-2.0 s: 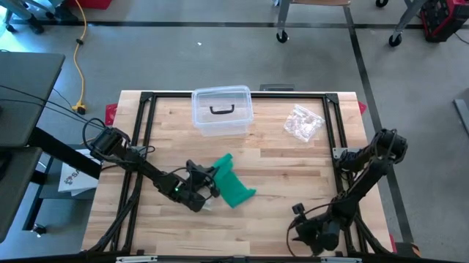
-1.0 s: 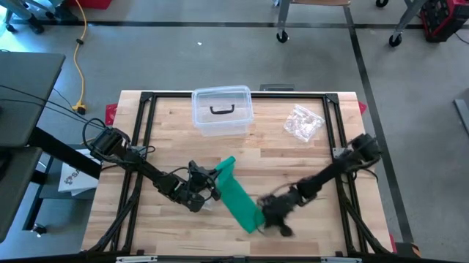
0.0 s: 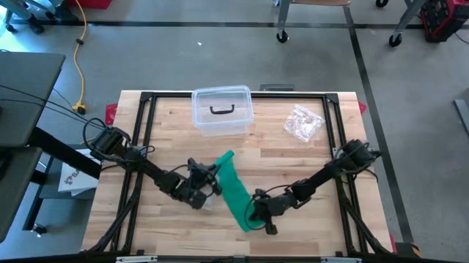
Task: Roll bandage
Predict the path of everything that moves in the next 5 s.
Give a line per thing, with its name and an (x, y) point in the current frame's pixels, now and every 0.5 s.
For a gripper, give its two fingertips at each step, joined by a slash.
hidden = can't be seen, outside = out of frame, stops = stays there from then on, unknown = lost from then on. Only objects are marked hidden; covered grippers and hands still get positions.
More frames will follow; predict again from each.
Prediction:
green bandage: (237, 192) (241, 196) (241, 197) (240, 194) (240, 197) (240, 199) (241, 197) (243, 195) stops
robot's left gripper: (220, 164)/(220, 165) (214, 158)/(214, 158) (212, 158)/(212, 158) (220, 163)/(220, 163) (221, 164)/(221, 164) (220, 165)/(221, 165) (219, 164)/(219, 164) (219, 164)/(219, 164) (219, 163)/(219, 164) (219, 164)/(219, 164) (216, 162)/(216, 162)
robot's right gripper: (250, 219)/(250, 219) (264, 242)/(264, 242) (265, 243)/(265, 243) (256, 231)/(256, 231) (249, 225)/(249, 225) (253, 241)/(250, 235) (259, 244)/(256, 240) (266, 250)/(264, 248) (271, 250)/(266, 243) (262, 229)/(261, 228) (271, 245)/(271, 244)

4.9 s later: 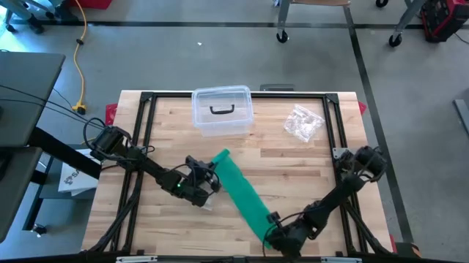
green bandage: (246, 197) (239, 185) (238, 183) (238, 181) (241, 177) (256, 189) (257, 205) (258, 200) (259, 196) (259, 193) (257, 197)
robot's left gripper: (217, 162)/(217, 162) (215, 161)/(216, 162) (216, 162)/(217, 162) (216, 162)/(217, 162) (235, 172)/(235, 173) (248, 191)/(249, 192) (246, 206)/(246, 207) (246, 201)/(246, 201) (248, 192)/(248, 193) (250, 189)/(250, 189) (246, 169)/(246, 169)
robot's right gripper: (269, 243)/(269, 243) (275, 248)/(275, 248) (258, 203)/(258, 203) (276, 238)/(276, 238) (273, 205)/(273, 205) (276, 197)/(276, 188) (272, 205)/(271, 195) (278, 229)/(274, 219) (259, 217)/(258, 211) (258, 210)/(258, 206) (272, 234)/(272, 234)

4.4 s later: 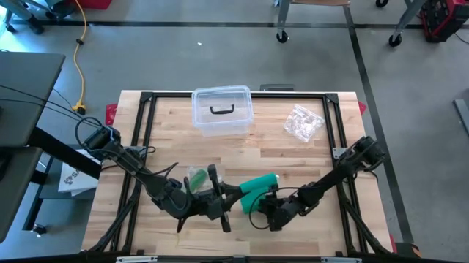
green bandage: (259, 192) (258, 196) (256, 200) (254, 205) (253, 205) (252, 205) (252, 203) (255, 200) (261, 207) (266, 210) (271, 213)
robot's left gripper: (250, 189)/(250, 189) (246, 171)/(246, 172) (244, 182)/(244, 182) (242, 192)/(242, 193) (238, 199)/(239, 204) (235, 199)/(236, 206) (240, 191)/(240, 203) (248, 179)/(248, 194) (248, 179)/(248, 195) (237, 185)/(236, 199) (238, 189)/(239, 203)
robot's right gripper: (258, 210)/(258, 205) (269, 229)/(268, 228) (281, 219)/(281, 219) (276, 215)/(276, 215) (273, 205)/(273, 205) (275, 202)/(275, 202) (277, 206)/(277, 206) (281, 213)/(281, 213) (288, 227)/(288, 227) (304, 242)/(304, 242) (299, 237)/(299, 237)

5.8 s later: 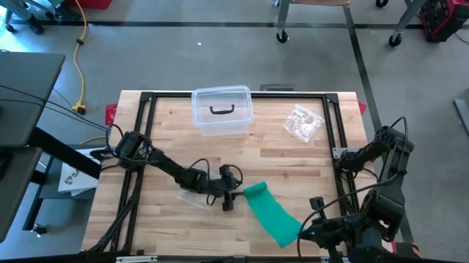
green bandage: (273, 215) (274, 215) (275, 217) (276, 219) (282, 223) (288, 226) (287, 226) (285, 225) stops
robot's left gripper: (242, 184)/(243, 193) (244, 183)/(245, 192) (244, 184)/(245, 191) (246, 178)/(248, 187) (265, 188)/(265, 195) (269, 188)/(269, 188) (260, 197)/(260, 197) (257, 197)/(257, 197) (256, 197)/(256, 201) (258, 198)/(259, 203) (257, 200)/(257, 205)
robot's right gripper: (298, 236)/(298, 236) (298, 236)/(298, 236) (300, 238)/(300, 238) (303, 241)/(303, 241) (304, 244)/(304, 244) (309, 250)/(309, 250) (327, 258)/(327, 258) (314, 250)/(313, 247) (308, 216)/(312, 204) (293, 192)/(295, 189) (289, 195)/(289, 194)

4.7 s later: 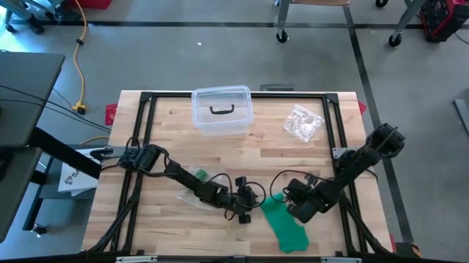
green bandage: (284, 224) (284, 224) (284, 224) (283, 222) (282, 220) (280, 218) (275, 214) (270, 210) (268, 209) (269, 212) (270, 215)
robot's left gripper: (257, 197)/(258, 202) (257, 201)/(258, 207) (259, 196)/(260, 203) (262, 195)/(263, 201) (265, 197)/(265, 197) (259, 191)/(259, 191) (251, 185)/(251, 185) (251, 184)/(251, 184) (241, 174)/(241, 175) (232, 166)/(233, 167) (250, 195)/(250, 195)
robot's right gripper: (290, 194)/(291, 192) (288, 196)/(289, 194) (286, 198)/(287, 196) (284, 200)/(285, 198) (283, 200)/(284, 199) (288, 203)/(289, 199) (280, 232)/(279, 224) (275, 228)/(274, 224) (291, 262)/(290, 262) outside outside

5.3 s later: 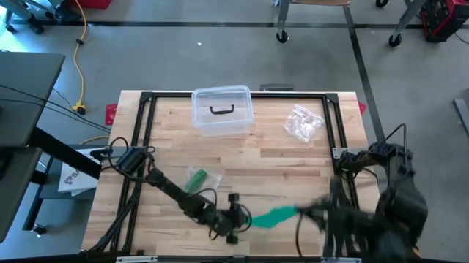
green bandage: (271, 217) (272, 211) (262, 218) (255, 207) (267, 218) (246, 212) (251, 212) (256, 212) (259, 213) (260, 215) (261, 217)
robot's left gripper: (251, 217)/(251, 217) (247, 252)/(247, 252) outside (238, 231)/(238, 231) (219, 172)/(219, 172) (208, 162)/(208, 162) (206, 169)/(206, 169) (209, 159)/(209, 159) (234, 188)/(234, 188) (239, 249)/(239, 249) outside
robot's right gripper: (295, 211)/(295, 211) (296, 150)/(296, 150) (275, 185)/(275, 185) (287, 186)/(287, 186) outside outside outside outside outside (299, 153)/(299, 153) (275, 175)/(275, 175)

